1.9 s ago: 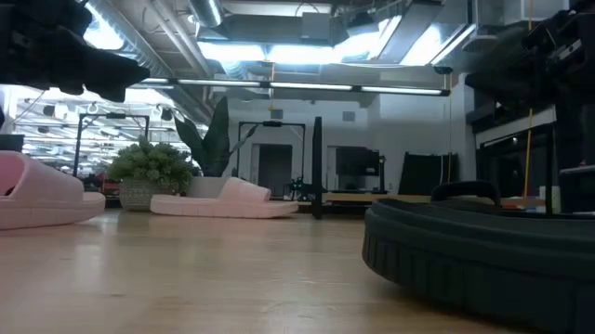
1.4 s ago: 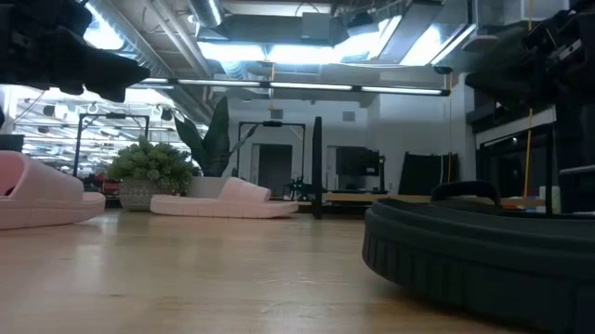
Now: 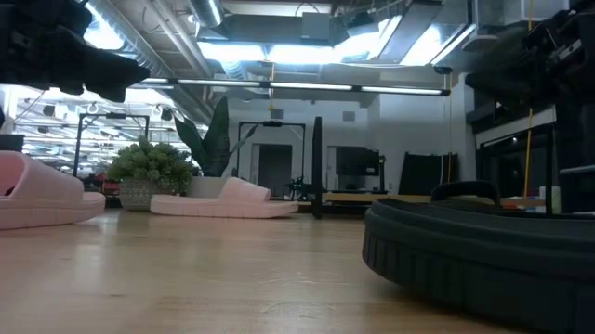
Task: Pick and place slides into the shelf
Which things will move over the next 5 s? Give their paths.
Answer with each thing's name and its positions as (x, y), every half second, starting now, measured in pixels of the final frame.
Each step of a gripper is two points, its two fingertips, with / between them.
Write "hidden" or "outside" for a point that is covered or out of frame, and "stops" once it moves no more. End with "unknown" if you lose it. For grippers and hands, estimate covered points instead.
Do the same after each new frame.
robot's left gripper: (148, 74)/(137, 68) (148, 74)/(137, 68) (148, 74)/(137, 68) (148, 74)/(137, 68) (148, 74)/(137, 68) (148, 69)/(138, 63) (143, 62)/(142, 62) (125, 39)/(125, 39) (138, 47)/(138, 47) (138, 54)/(137, 53) (138, 54)/(137, 54)
robot's right gripper: (460, 82)/(459, 82) (460, 82)/(459, 82) (460, 82)/(459, 82) (460, 82)/(459, 82) (460, 82)/(459, 82) (460, 81)/(459, 82) (460, 81)/(459, 82) (459, 74)/(459, 74) (455, 92)/(455, 93) (453, 90)/(451, 92) (461, 49)/(457, 55)

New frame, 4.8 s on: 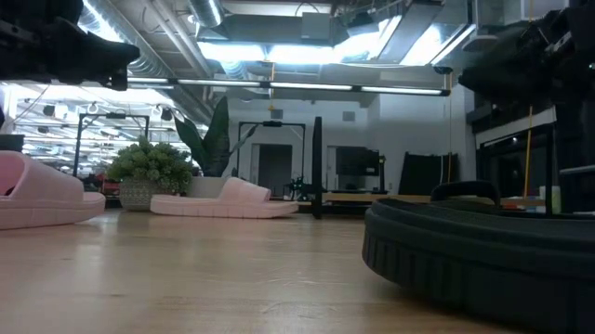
robot's left gripper: (138, 54)/(137, 54) (138, 43)/(138, 43) (141, 18)/(141, 18) (164, 7)/(164, 7) (194, 32)/(194, 32) (203, 54)/(203, 54) (226, 91)/(226, 91) (226, 104)/(226, 104) (225, 136)/(224, 139) (224, 148)/(221, 157) (228, 167)/(223, 178)
robot's right gripper: (456, 73)/(453, 79) (462, 25)/(460, 28) (435, 17)/(435, 17) (432, 28)/(432, 28) stops

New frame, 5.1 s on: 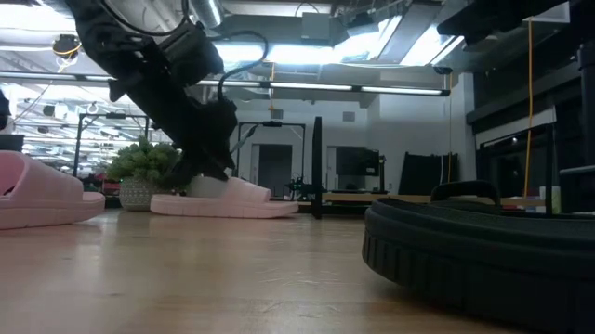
pink slide sandal: (226, 201) (235, 202) (235, 202) (235, 202) (235, 202) (235, 202) (234, 202) (233, 202) (232, 201) (233, 194) (236, 163)
robot's left gripper: (232, 168)/(226, 179) (252, 162)/(247, 173) (250, 161)/(246, 172) (239, 173)/(235, 182) (241, 173)/(237, 182) (242, 184)/(238, 193) (248, 180)/(246, 189) (243, 188)/(241, 193) (244, 189)/(243, 191) (248, 174)/(248, 174) (251, 139)/(251, 139)

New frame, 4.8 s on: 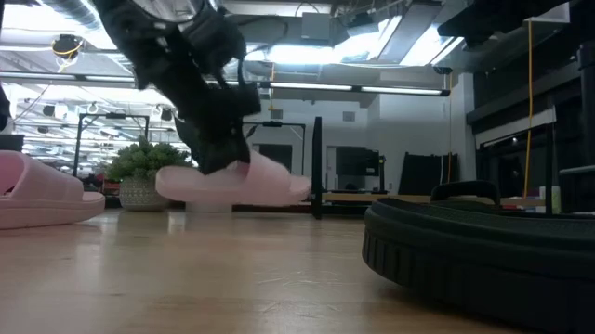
pink slide sandal: (234, 183) (240, 134) (245, 111) (253, 107) (263, 121) (275, 168) (283, 181) (282, 182) (281, 182) (281, 182) (314, 155)
robot's left gripper: (248, 156)/(248, 157) (256, 104)/(256, 104) (264, 89)/(264, 89) (260, 92)/(260, 92) (267, 109)/(267, 109) (271, 154)/(272, 154) (278, 164)/(278, 164) (279, 163)/(279, 163) (278, 162)/(278, 162) (278, 162)/(278, 162) (308, 137)/(308, 137)
robot's right gripper: (434, 32)/(433, 34) (434, 32)/(433, 33) (434, 32)/(433, 33) (435, 35)/(434, 36) (438, 41)/(437, 42) (439, 43)/(438, 44) (440, 44)/(439, 45) (440, 44)/(439, 45) (440, 44)/(438, 45) (440, 43)/(439, 44) (432, 36)/(431, 37)

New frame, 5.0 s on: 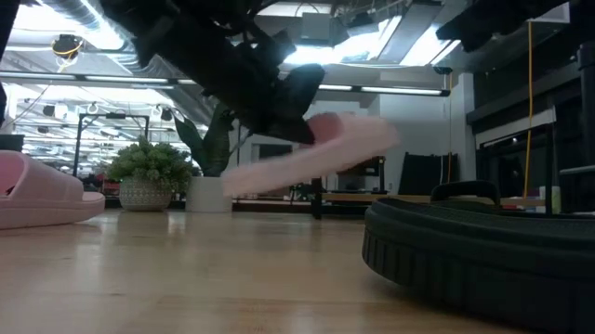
pink slide sandal: (314, 155) (314, 148) (333, 123) (353, 97) (372, 71) (373, 71) (370, 70) (370, 66) (371, 65) (372, 64) (375, 70)
robot's left gripper: (308, 137)/(308, 137) (312, 128)/(312, 128) (335, 84)/(335, 84) (349, 58)/(349, 57) (350, 55)/(350, 55) (350, 55)/(350, 55) (350, 54)/(350, 54) (350, 53)/(350, 53) (350, 53)/(350, 53) (353, 51)/(353, 51) (355, 48)/(356, 48)
robot's right gripper: (432, 36)/(431, 37) (425, 50)/(424, 51) (408, 7)/(407, 8) (400, 11)/(398, 13) (381, 23)/(380, 24) (381, 26)/(379, 29) (382, 14)/(380, 22) (374, 10)/(373, 13) (366, 23)/(367, 22) (367, 28)/(370, 25) (377, 39)/(379, 32)

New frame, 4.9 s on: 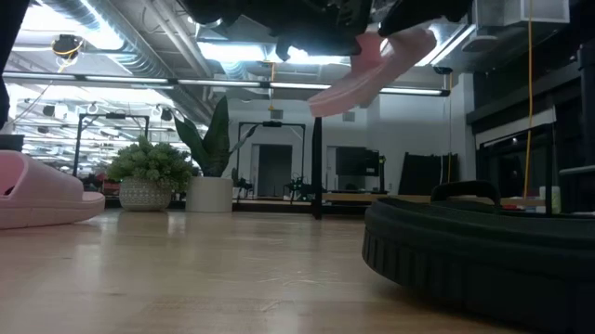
pink slide sandal: (374, 71) (380, 68) (376, 62) (377, 55) (378, 49) (380, 44) (381, 44) (386, 42) (386, 34) (387, 30) (390, 25)
robot's left gripper: (355, 49)/(355, 49) (359, 39)/(359, 39) (361, 33)/(361, 33) (361, 33)/(361, 33) (357, 35)/(357, 35) (358, 33)/(359, 33) (362, 27)/(362, 27) (366, 20)/(366, 20) (362, 8)/(362, 8) (356, 10)/(356, 10) (354, 1)/(354, 1)
robot's right gripper: (376, 38)/(378, 32) (381, 37)/(384, 30) (372, 30)/(377, 25) (367, 21)/(372, 15) outside (362, 12)/(369, 3) (364, 16)/(372, 5) (371, 9)/outside (373, 11)/outside stops

